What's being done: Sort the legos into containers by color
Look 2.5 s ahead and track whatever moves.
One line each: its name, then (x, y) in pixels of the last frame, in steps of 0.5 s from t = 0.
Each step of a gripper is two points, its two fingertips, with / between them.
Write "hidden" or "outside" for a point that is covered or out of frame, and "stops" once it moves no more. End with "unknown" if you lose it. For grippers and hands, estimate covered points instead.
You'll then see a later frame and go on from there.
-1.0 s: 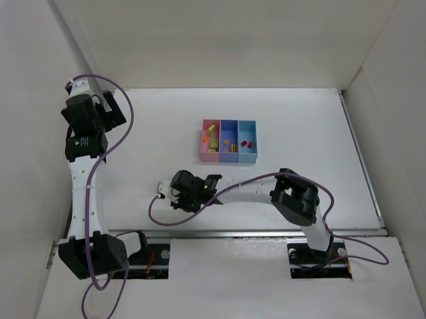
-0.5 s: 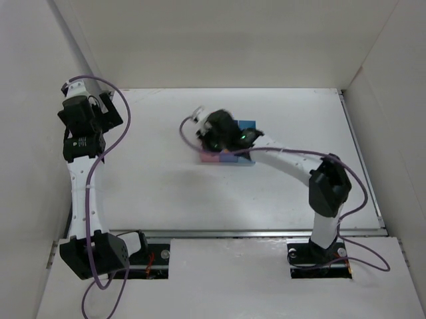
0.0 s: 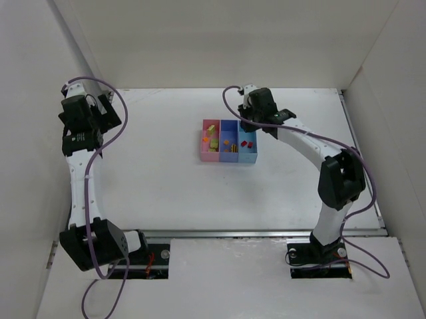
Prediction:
robot's right gripper: (243, 125)/(245, 124) (243, 136)/(247, 135) (240, 137)/(251, 133) (274, 111)/(296, 111) (345, 110)/(365, 128) (345, 115)/(365, 133)

